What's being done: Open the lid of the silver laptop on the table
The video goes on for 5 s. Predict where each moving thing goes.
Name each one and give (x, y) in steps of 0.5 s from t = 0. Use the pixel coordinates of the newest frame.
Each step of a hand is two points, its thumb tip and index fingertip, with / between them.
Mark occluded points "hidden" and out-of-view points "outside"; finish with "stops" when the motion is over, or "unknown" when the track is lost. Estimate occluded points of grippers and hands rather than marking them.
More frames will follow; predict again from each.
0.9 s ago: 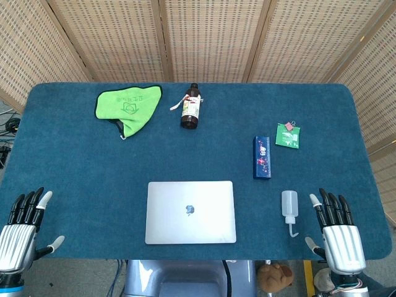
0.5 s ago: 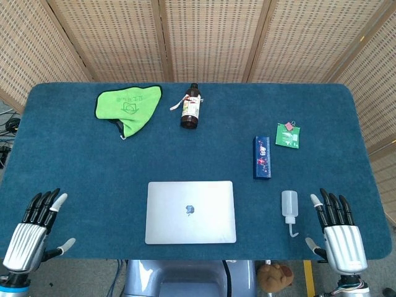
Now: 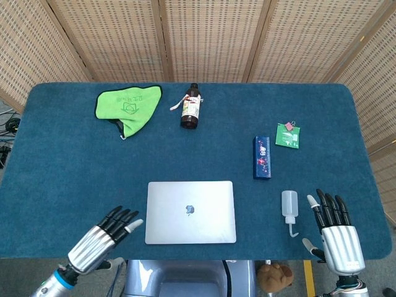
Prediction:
silver laptop: (191, 212) (191, 212) (191, 212) (191, 212) (191, 212) (191, 210) (193, 203) (195, 195) (195, 191) (195, 189) (194, 187)
left robot hand: (122, 260)/(142, 221) (157, 259)/(183, 225) (174, 255)/(203, 226) (183, 250)/(213, 225) (187, 248)/(217, 224) (189, 244)/(217, 220) (190, 236)/(216, 215) (193, 223)/(215, 202) (194, 214)/(214, 192) (193, 210)/(212, 188) (191, 208)/(210, 186)
right robot hand: (304, 239)/(309, 196) (305, 239)/(311, 195) (307, 237)/(315, 193) (308, 236)/(317, 192) (308, 235)/(317, 191) (308, 235)/(318, 191) (309, 235)/(319, 191) (302, 240)/(304, 198) (276, 241)/(266, 214) (249, 239)/(232, 223) (238, 235)/(222, 221)

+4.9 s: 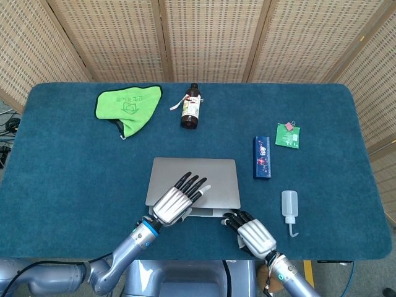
silver laptop: (194, 187) (193, 186) (193, 186) (193, 186) (194, 186) (195, 183) (195, 178) (196, 173) stops
left robot hand: (191, 209)/(210, 186) (191, 208)/(209, 186) (191, 209)/(210, 187) (183, 202)/(201, 176) (179, 179)/(193, 150) (177, 158)/(187, 127) (175, 145)/(183, 114) (170, 135)/(176, 104) (165, 131)/(169, 99) (160, 131)/(168, 98) (110, 149)/(111, 114)
right robot hand: (239, 236)/(222, 222) (236, 232)/(220, 218) (234, 231)/(219, 216) (235, 229)/(220, 215) (235, 230)/(221, 216) (236, 231)/(222, 216) (237, 231)/(223, 217) (237, 231)/(223, 217) (237, 231)/(223, 216) (236, 230)/(222, 215) (273, 209)/(264, 189)

